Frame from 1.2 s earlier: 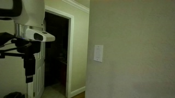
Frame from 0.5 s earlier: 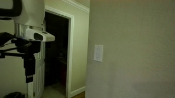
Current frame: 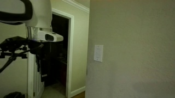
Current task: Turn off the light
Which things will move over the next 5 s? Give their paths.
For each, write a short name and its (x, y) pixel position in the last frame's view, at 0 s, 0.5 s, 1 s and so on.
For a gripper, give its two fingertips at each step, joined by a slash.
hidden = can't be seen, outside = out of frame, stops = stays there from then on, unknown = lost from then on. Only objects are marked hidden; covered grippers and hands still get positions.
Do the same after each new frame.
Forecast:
gripper: (44, 80)/(41, 71) (69, 76)/(62, 70) (79, 71)/(71, 66) (80, 71)/(73, 66) (88, 66)/(84, 65) (93, 59)/(93, 59) (96, 56)/(96, 56) (97, 57)/(97, 57) (86, 65)/(86, 65) (77, 76)/(74, 73) (73, 83)/(67, 76)

